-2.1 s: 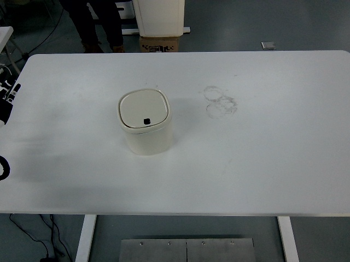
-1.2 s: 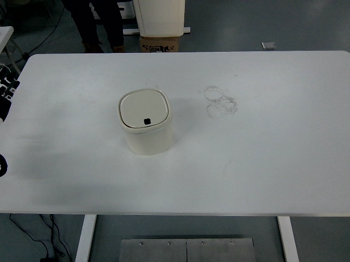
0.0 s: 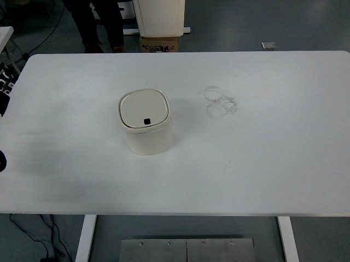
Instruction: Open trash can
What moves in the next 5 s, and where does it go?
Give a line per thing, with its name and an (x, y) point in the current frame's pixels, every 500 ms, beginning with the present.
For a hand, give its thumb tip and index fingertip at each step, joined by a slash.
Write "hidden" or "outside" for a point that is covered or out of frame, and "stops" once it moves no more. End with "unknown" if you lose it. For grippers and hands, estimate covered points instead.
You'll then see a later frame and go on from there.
black and white robot hand: (16, 76)/(11, 66) outside (18, 49)/(20, 41) (55, 52)/(53, 27) (92, 72)/(95, 33) (109, 94)/(126, 53) (122, 108)/(149, 67) (116, 115)/(143, 75) (108, 117)/(133, 78) (107, 103)/(124, 64) (106, 102)/(127, 64)

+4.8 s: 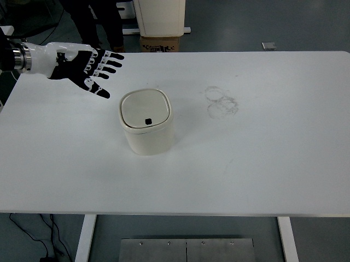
cream trash can lid: (144, 109) (144, 109) (144, 109) (144, 109) (144, 109) (144, 109) (144, 109) (143, 108) (139, 91) (136, 79) (136, 79)
black and white robot hand: (108, 96)/(123, 57) (102, 108)/(132, 72) (115, 119)/(150, 87) (123, 128)/(161, 97) (126, 137)/(164, 106) (123, 143)/(161, 113) (123, 140)/(159, 110) (120, 119)/(153, 87) (98, 90)/(121, 53) (76, 65)/(85, 30) (58, 54)/(52, 29)

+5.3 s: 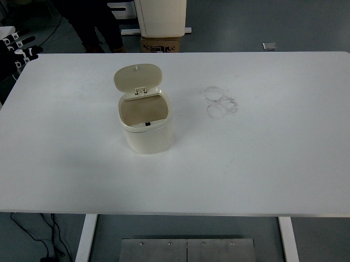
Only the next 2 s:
black and white robot hand: (42, 50)/(28, 31) (28, 62)/(19, 49) (21, 74)/(16, 63) (21, 81)/(15, 70) (21, 85)/(15, 73)

